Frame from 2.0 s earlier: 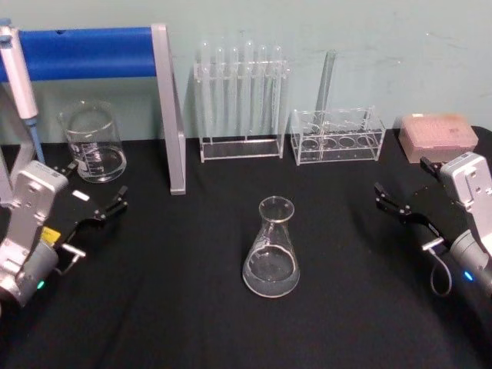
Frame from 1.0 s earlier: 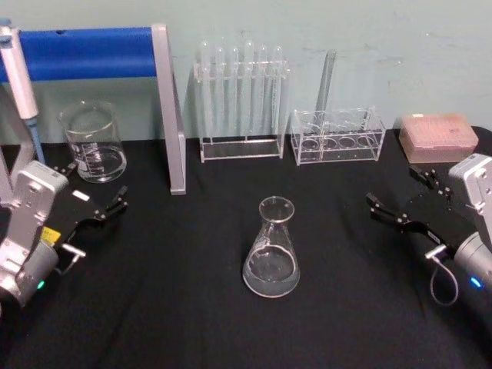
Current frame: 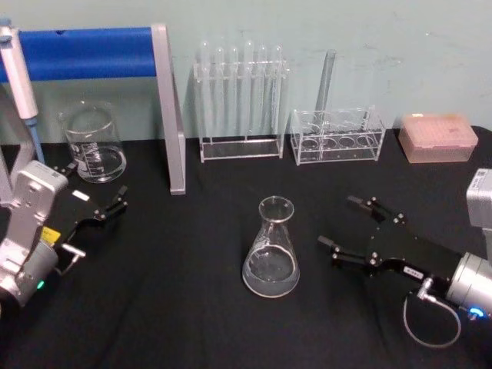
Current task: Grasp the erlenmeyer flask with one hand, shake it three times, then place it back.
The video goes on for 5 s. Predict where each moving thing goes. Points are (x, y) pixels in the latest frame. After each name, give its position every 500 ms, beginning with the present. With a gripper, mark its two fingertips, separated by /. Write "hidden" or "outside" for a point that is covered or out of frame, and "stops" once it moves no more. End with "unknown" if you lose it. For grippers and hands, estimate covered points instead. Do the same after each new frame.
glass erlenmeyer flask: (271, 251) (271, 251) (271, 251) (271, 251) (271, 251) (271, 251) (271, 251) (271, 251) (272, 251) (274, 246) (294, 211)
robot's right gripper: (324, 241)/(352, 203) (299, 251)/(323, 211) (281, 246)/(303, 207) (266, 242)/(287, 203) (258, 239)/(280, 201) (259, 239)/(280, 201) (259, 239)/(280, 201) (260, 235)/(277, 203) (264, 227)/(274, 210) (264, 227)/(274, 210) (283, 185)/(297, 170)

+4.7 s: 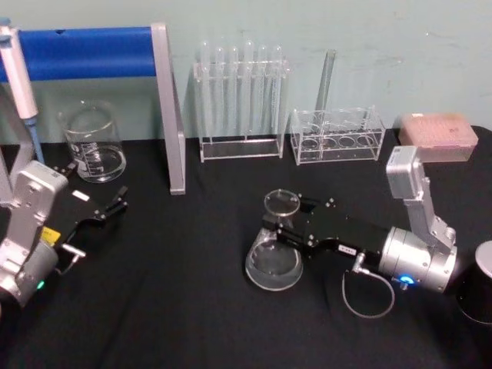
glass erlenmeyer flask: (275, 244) (306, 189) (334, 166) (333, 163) (268, 189) (236, 200) (291, 176) (359, 157) (341, 168) (261, 191) (251, 194)
robot's right gripper: (269, 219)/(280, 202) (301, 156)/(318, 142) (343, 128)/(363, 117) (336, 129)/(356, 118) (250, 162)/(266, 145) (218, 176)/(233, 157) (288, 138)/(307, 125) (380, 123)/(402, 114) (343, 131)/(364, 120) (249, 163)/(267, 147) (232, 170)/(248, 153)

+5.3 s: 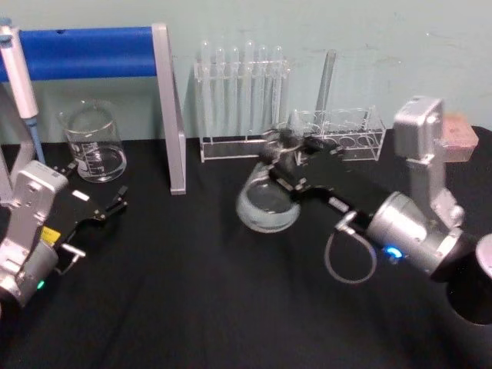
glass erlenmeyer flask: (271, 186) (363, 161) (320, 176) (278, 191) (248, 204) (303, 181) (381, 163) (350, 169) (293, 185) (272, 197) (271, 205)
robot's right gripper: (268, 152)/(286, 137) (365, 127)/(387, 119) (372, 128)/(393, 120) (284, 154)/(302, 140) (242, 174)/(258, 157) (302, 146)/(321, 133) (385, 129)/(407, 121) (353, 133)/(374, 124) (277, 155)/(295, 142) (264, 164)/(281, 150) (264, 169)/(280, 154)

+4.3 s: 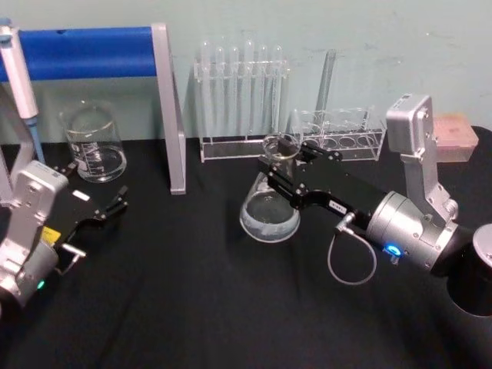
glass erlenmeyer flask: (272, 194) (271, 202) (270, 210) (270, 217) (269, 224) (268, 231) (268, 236) (269, 240) stops
robot's right gripper: (266, 162)/(282, 148) (265, 165)/(281, 151) (263, 177)/(278, 162) (262, 189)/(277, 174) (262, 199)/(276, 184) (260, 204)/(273, 189) (259, 209)/(272, 194) (259, 213)/(271, 198) stops

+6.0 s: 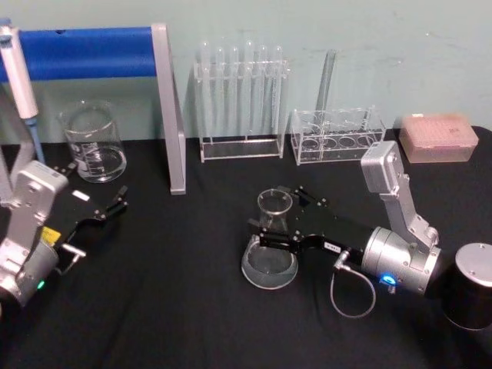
robot's right gripper: (254, 225)/(282, 193) (254, 225)/(283, 192) (256, 234)/(284, 199) (272, 246)/(301, 210) (309, 243)/(342, 209) (346, 211)/(387, 189) (340, 205)/(382, 188) (336, 204)/(377, 188) stops

